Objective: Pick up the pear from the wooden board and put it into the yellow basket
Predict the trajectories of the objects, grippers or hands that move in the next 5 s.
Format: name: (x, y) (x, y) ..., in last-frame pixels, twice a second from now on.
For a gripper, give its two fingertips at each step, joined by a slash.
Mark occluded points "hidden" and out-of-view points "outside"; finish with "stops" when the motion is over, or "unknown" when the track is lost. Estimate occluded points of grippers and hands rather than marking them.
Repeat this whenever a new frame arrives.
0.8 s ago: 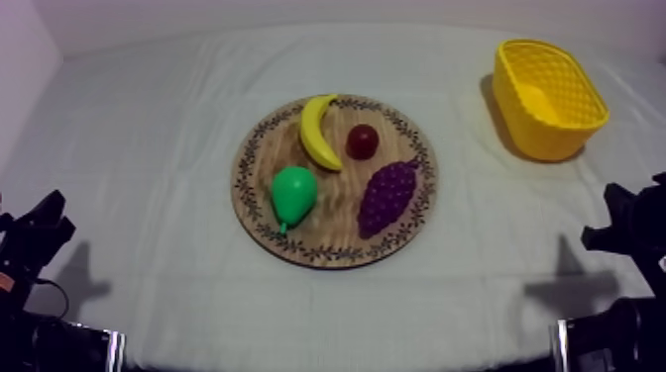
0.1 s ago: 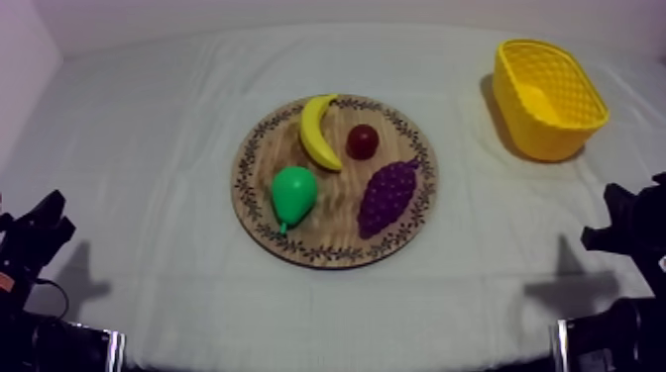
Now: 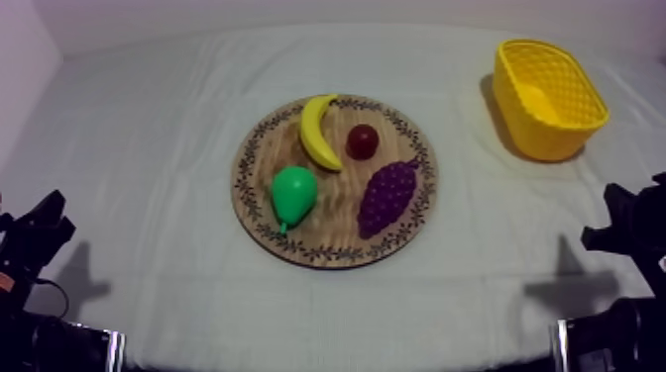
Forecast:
green toy pear: (295, 194) (295, 194) (295, 194) (295, 194) (295, 194) (295, 194) (295, 194) (295, 194) (295, 194) (308, 176) (346, 144)
right gripper: (608, 186)/(611, 184) (606, 176)/(609, 172) (597, 148)/(600, 143) (560, 51)/(560, 45) (425, 94)/(423, 86) (355, 122)/(361, 122) (298, 144)/(360, 156) (271, 172)/(338, 174) (265, 194)/(329, 194) (279, 183)/(337, 183) (321, 149)/(372, 152)

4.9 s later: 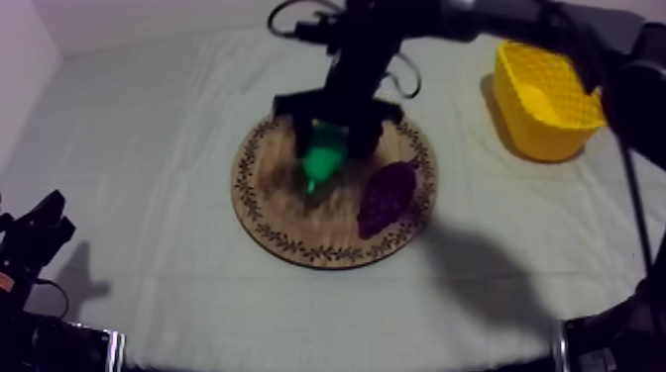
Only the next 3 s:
green toy pear: (326, 152) (425, 114) (525, 77) (553, 77) (538, 96) stops
right gripper: (301, 157)/(353, 159) (403, 115)/(448, 123) (505, 73)/(543, 88) (563, 63)/(585, 75) (593, 86)/(599, 88) (622, 150)/(626, 147) (598, 191)/(603, 188)

